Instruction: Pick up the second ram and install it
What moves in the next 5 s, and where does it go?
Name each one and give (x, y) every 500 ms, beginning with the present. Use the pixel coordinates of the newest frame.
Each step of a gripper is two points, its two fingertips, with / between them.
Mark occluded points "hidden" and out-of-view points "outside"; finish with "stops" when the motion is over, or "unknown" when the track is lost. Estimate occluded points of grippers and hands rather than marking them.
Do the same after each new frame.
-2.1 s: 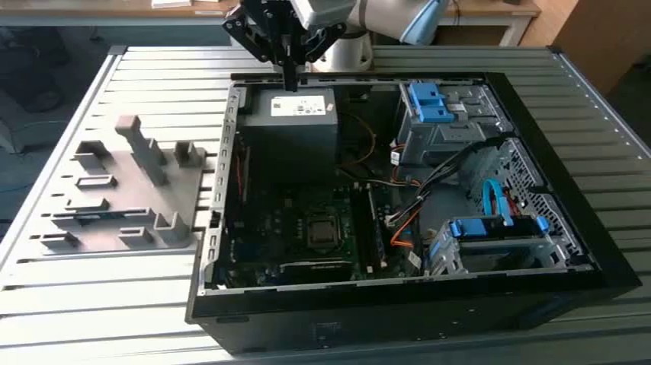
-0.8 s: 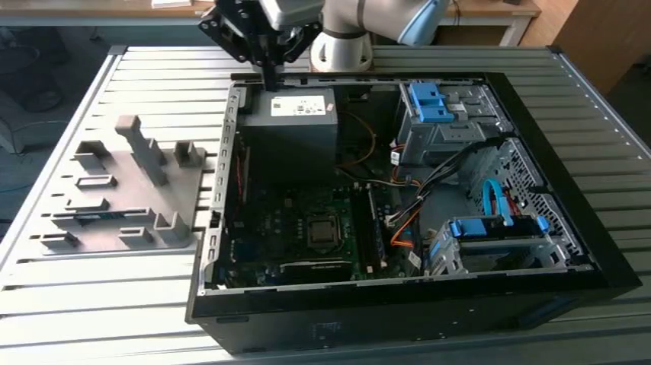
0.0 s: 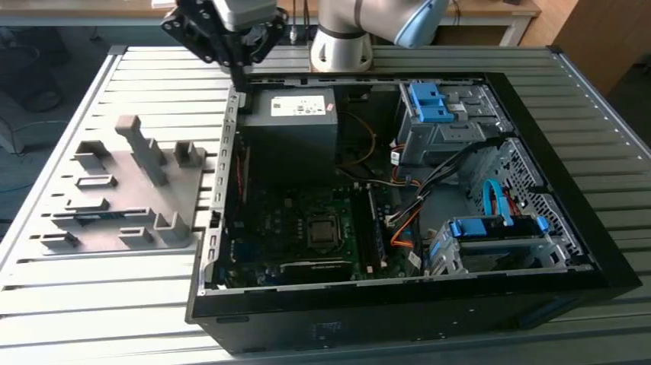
gripper: (254, 88)/(254, 88) (235, 88)/(235, 88) (217, 88)/(217, 88) (198, 88)/(198, 88) (179, 88)/(179, 88) (160, 88)/(160, 88) (141, 88)/(141, 88) (123, 88)/(123, 88) (106, 88)/(105, 88) (92, 88)/(91, 88) (78, 88)/(78, 88)

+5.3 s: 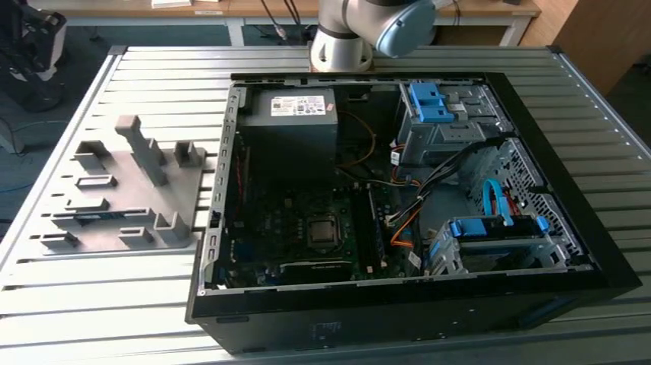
gripper: (69, 88)/(69, 88) (56, 89)/(56, 89) (44, 89)/(43, 89) (30, 90)/(30, 90) (28, 94)/(28, 94) (33, 100)/(33, 100) (31, 106)/(31, 106) (31, 108)/(30, 108) (32, 110)/(31, 110) (36, 116)/(36, 116) (40, 121)/(40, 121)

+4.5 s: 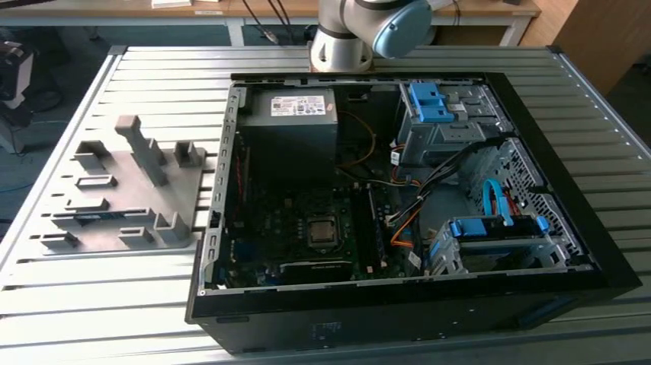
gripper: (36, 116)/(36, 116) (40, 121)/(40, 121) (43, 124)/(43, 124) (46, 128)/(46, 128) (48, 130)/(48, 130) (50, 132)/(50, 132) (52, 135)/(52, 135) (57, 140)/(56, 140) (59, 144)/(58, 144) (62, 144)/(62, 144) (65, 149)/(65, 149)

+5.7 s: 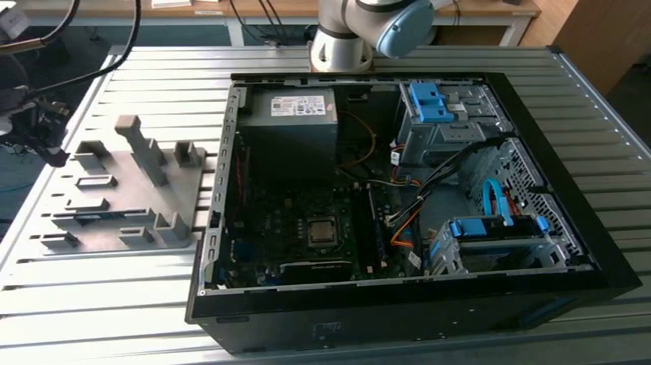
gripper: (70, 156)/(70, 156) (70, 158)/(70, 158) (73, 162)/(73, 162) (79, 166)/(79, 166) (82, 174)/(81, 174) (83, 184)/(83, 184) (90, 189)/(90, 189) (99, 195)/(99, 195) (104, 199)/(103, 199) stops

